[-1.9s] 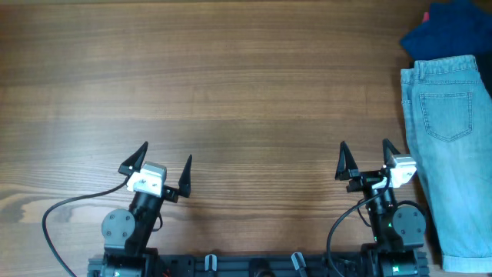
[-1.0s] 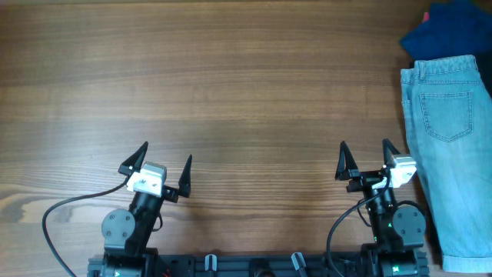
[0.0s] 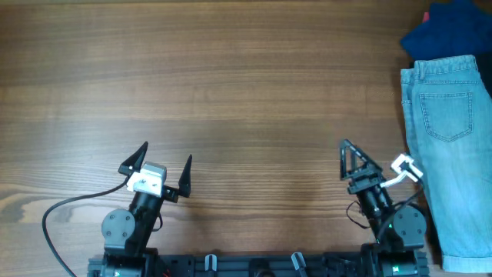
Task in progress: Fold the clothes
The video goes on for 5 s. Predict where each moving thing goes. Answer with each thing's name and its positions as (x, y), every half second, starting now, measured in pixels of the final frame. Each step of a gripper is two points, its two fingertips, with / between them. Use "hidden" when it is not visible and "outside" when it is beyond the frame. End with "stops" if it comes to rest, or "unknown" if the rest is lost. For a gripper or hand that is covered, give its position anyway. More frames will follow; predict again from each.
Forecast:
light blue denim shorts: (455, 154) (455, 154) (455, 154) (455, 154) (455, 154) (455, 154) (455, 148) (429, 122) (314, 120) (252, 125) (227, 127)
right gripper: (342, 145)/(347, 140) (344, 121)/(372, 115) (359, 51)/(370, 42) (399, 66)/(412, 58) (402, 69)/(414, 62) (404, 69)/(411, 64) (409, 62)/(412, 59) (389, 32)/(393, 30) (254, 34)/(258, 32) (182, 90)/(186, 86) (223, 91)/(228, 75)

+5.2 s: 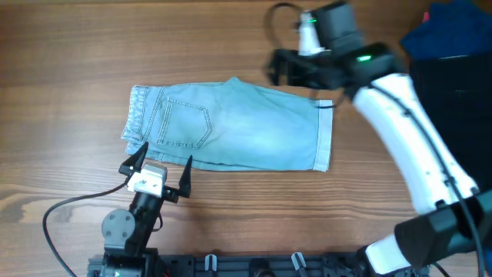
light blue denim shorts: (227, 127) (227, 127) (226, 127) (241, 126) (282, 121) (323, 116) (305, 118) (291, 121) (279, 124) stops
right gripper: (269, 77)/(275, 54) (323, 117)/(335, 95) (310, 136)/(321, 122) (326, 128)/(331, 122) (367, 105)/(371, 100) (408, 82)/(411, 78) (321, 82)/(324, 78) (271, 101)/(273, 96) (233, 125)/(234, 121) (244, 115)/(246, 99) (246, 116)/(247, 101)

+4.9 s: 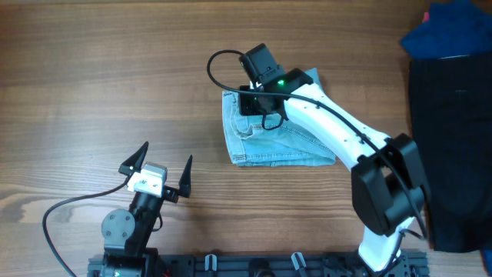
light blue denim shorts: (279, 124) (279, 124) (279, 124) (278, 126) (272, 132) (272, 132) (272, 132) (272, 132) (274, 142) stops
right gripper: (247, 117)/(248, 102) (243, 112)/(243, 94) (246, 128)/(247, 112) (236, 152)/(234, 138) (242, 154)/(240, 138) (287, 149)/(286, 137) (278, 151)/(278, 139) (270, 153)/(269, 142) (271, 161)/(270, 149) (296, 154)/(292, 135) (334, 130)/(342, 105)

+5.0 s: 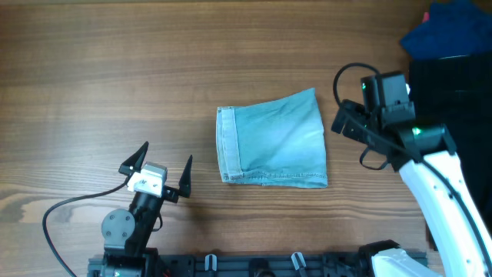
light blue denim shorts: (274, 142) (274, 142) (274, 142) (274, 142) (274, 142) (274, 142) (274, 142) (273, 134) (218, 96) (132, 55) (127, 51)
left gripper: (147, 142)/(191, 155) (147, 142)/(191, 155) (175, 145)/(213, 173) (192, 138)/(223, 183) (225, 126)/(225, 131) (230, 126)/(234, 137) (240, 127)/(248, 138) (239, 127)/(245, 135) (196, 109)/(199, 113) (137, 84)/(140, 87) (131, 80)/(134, 83)
right gripper: (334, 130)/(342, 105) (327, 121)/(334, 98) (324, 115)/(333, 91) stops

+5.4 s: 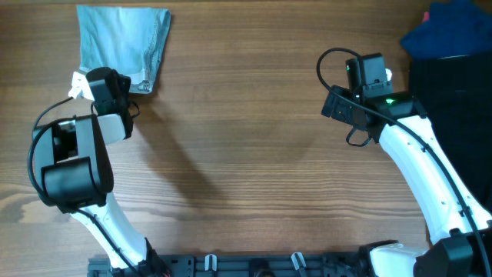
left gripper: (126, 77)/(129, 80) (116, 80)/(127, 85) (106, 84)/(124, 91) (106, 120)/(130, 120) (120, 205)/(148, 185) (129, 180)/(165, 175) (127, 152)/(165, 147) (126, 148)/(165, 143) stops
right gripper: (324, 115)/(333, 91) (324, 115)/(333, 91) (324, 115)/(333, 91) (324, 115)/(333, 91) (324, 115)/(333, 91) (324, 115)/(333, 91) (324, 115)/(333, 91) (324, 115)/(333, 91) (324, 115)/(333, 91) (324, 114)/(334, 90) (375, 108)/(409, 118)

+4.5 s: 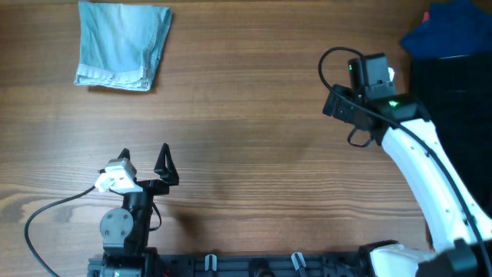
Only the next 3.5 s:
right gripper: (324, 114)/(334, 90) (375, 108)/(409, 118) (410, 140)/(449, 165) (390, 142)/(424, 160) (367, 134)/(406, 142) (360, 137)/(405, 140) (356, 138)/(405, 138) (356, 138)/(405, 138)

